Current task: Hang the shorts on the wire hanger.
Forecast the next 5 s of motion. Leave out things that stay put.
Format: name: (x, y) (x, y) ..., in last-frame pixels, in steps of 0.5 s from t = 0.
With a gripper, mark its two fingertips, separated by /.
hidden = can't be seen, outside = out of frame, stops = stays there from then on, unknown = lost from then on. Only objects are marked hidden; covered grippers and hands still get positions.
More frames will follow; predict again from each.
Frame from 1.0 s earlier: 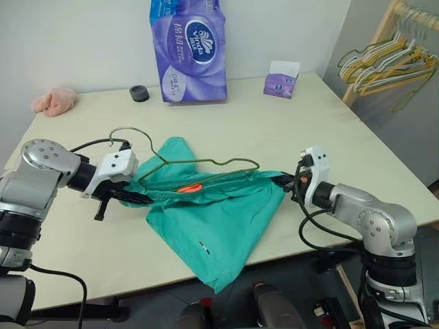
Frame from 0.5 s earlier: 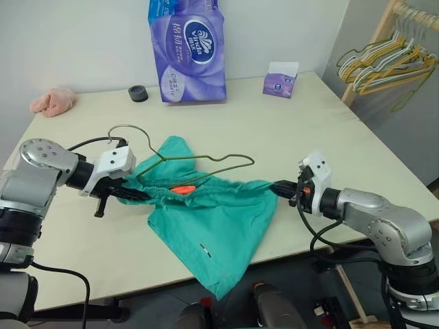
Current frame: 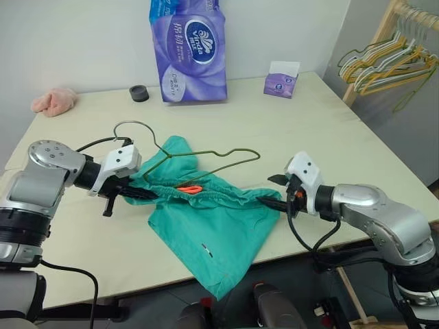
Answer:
teal shorts: (206, 217) (207, 218) (208, 218) (208, 217) (208, 217) (209, 217) (206, 216) (207, 218) (208, 219) (212, 220) (223, 216)
green wire hanger: (187, 163) (188, 164) (188, 167) (187, 172) (187, 177) (184, 180) (185, 184) (190, 187) (195, 189) (201, 185) (217, 171)
left gripper: (158, 197)/(156, 194) (161, 198)/(159, 195) (159, 201)/(157, 198) (155, 206)/(153, 203) (151, 207)/(149, 203) (146, 201)/(144, 198) (142, 192)/(141, 189) (158, 202)/(156, 199) (163, 204)/(161, 202) (167, 200)/(164, 194) (164, 189)/(159, 169)
right gripper: (256, 198)/(267, 178) (246, 203)/(250, 186) (247, 196)/(250, 187) (253, 191)/(255, 184) (255, 189)/(257, 184) (253, 197)/(255, 191) (244, 196)/(247, 187) (240, 197)/(244, 180) (243, 208)/(245, 191) (238, 199)/(241, 192) (253, 192)/(256, 188)

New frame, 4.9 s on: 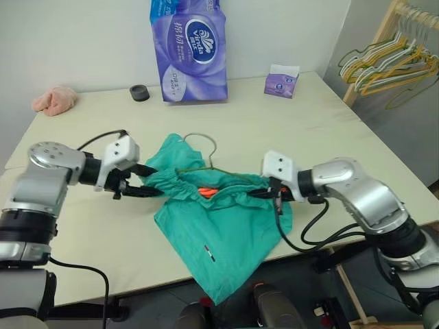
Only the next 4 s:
teal shorts: (218, 218) (244, 210) (304, 215) (383, 188) (414, 173) (414, 166) (409, 165) (410, 166) (415, 173)
green wire hanger: (209, 175) (252, 151) (351, 163) hidden hidden hidden hidden hidden hidden
left gripper: (165, 193)/(158, 171) (164, 174)/(160, 158) (267, 169)/(262, 150) (341, 143)/(332, 120) (379, 127)/(370, 99) (428, 89)/(427, 56) (438, 93)/(435, 61) (420, 102)/(413, 72) (282, 120)/(269, 104)
right gripper: (247, 193)/(250, 189) (279, 188)/(281, 184) (357, 205)/(361, 203) outside outside outside outside outside (311, 130)/(346, 111)

